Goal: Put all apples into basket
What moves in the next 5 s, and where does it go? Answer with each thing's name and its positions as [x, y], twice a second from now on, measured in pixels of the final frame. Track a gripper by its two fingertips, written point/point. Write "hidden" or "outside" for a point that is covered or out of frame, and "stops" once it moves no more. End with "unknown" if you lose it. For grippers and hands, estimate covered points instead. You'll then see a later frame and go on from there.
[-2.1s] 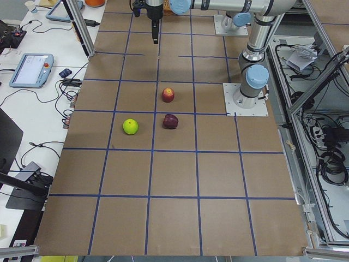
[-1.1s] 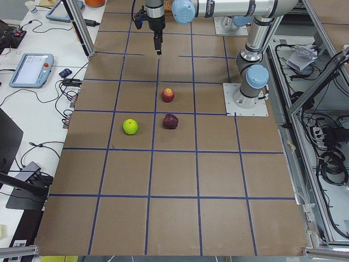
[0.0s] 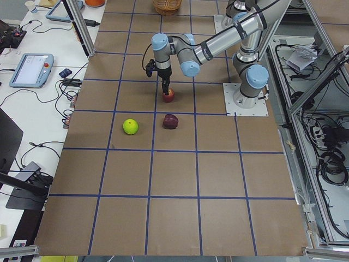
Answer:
red-yellow apple: [168, 95] [168, 95] [168, 95] [166, 83] [164, 66] [161, 49] [157, 48] [153, 50] [150, 51] stops
robot's left gripper: [167, 94]/[168, 84] [168, 98]/[169, 87] [167, 101]/[168, 91] [163, 85]/[162, 76] [160, 50]/[159, 41] [161, 51]/[160, 42] [156, 49]/[155, 40] [152, 50]/[151, 40] [150, 82]/[150, 70] [157, 116]/[160, 103] [164, 125]/[168, 112]
robot's right gripper: outside outside outside outside outside outside outside outside [152, 17]/[153, 9] [145, 43]/[147, 36] [148, 50]/[149, 43]

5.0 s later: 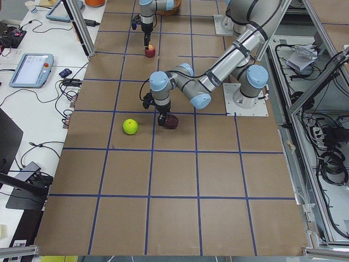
red-yellow apple: [150, 51] [150, 51] [151, 47] [153, 31] [155, 15] hidden hidden hidden hidden hidden hidden
dark red apple: [170, 122] [170, 122] [169, 115] [164, 91] [159, 67] [158, 57] [159, 51] hidden hidden hidden [156, 45]
robot's left gripper: [164, 125]/[168, 112] [167, 126]/[171, 113] [166, 126]/[169, 115] [161, 114]/[164, 104] [154, 77]/[155, 67] [158, 55]/[157, 45] [158, 55]/[157, 44] [151, 58]/[150, 46] [146, 78]/[146, 66] [138, 111]/[142, 99] [128, 125]/[133, 112]
robot's right gripper: [148, 50]/[149, 43] [151, 56]/[152, 48] [150, 56]/[152, 49] [147, 48]/[148, 42] [152, 24]/[152, 18] [163, 8]/[162, 3] outside outside outside [165, 1]/outside [160, 19]/[158, 13]

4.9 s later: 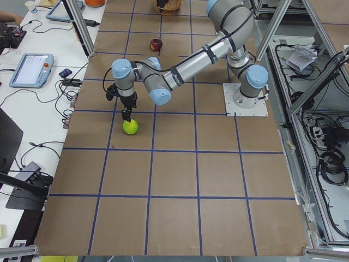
dark red apple: [156, 45] [157, 46] [157, 47] [158, 45] [160, 29] [161, 13] [163, 1] hidden hidden hidden hidden
green apple: [130, 127] [130, 127] [130, 127] [131, 124] [134, 103] [137, 83] [141, 63] [150, 53] [155, 51] [155, 54] [155, 54]
robot's left gripper: [130, 121]/[135, 109] [130, 132]/[134, 119] [130, 133]/[134, 120] [128, 133]/[132, 121] [127, 120]/[130, 108] [133, 92]/[134, 81] [142, 70]/[140, 59] [150, 54]/[148, 45] [155, 58]/[153, 49] [150, 53]/[148, 44] [145, 50]/[144, 39]
robot's right gripper: [161, 14]/[158, 8] [157, 31]/[156, 25] [157, 44]/[155, 38] [159, 51]/[156, 46] [158, 49]/[155, 43] [157, 21]/[155, 16] [164, 3]/outside [165, 0]/outside [165, 0]/outside [162, 8]/[160, 3] [156, 21]/[155, 15]

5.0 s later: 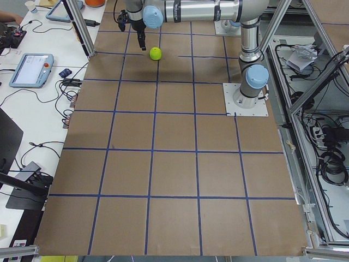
robot's left gripper: [145, 50]/[144, 39] [156, 42]/[156, 30] [162, 39]/[162, 28] [159, 41]/[159, 30] [161, 42]/[160, 31] stops
robot's right gripper: [156, 21]/[155, 15] [151, 39]/[153, 32] [152, 52]/[155, 45] [154, 58]/[157, 51] [153, 52]/[155, 45] [155, 22]/[155, 15] outside outside outside outside outside

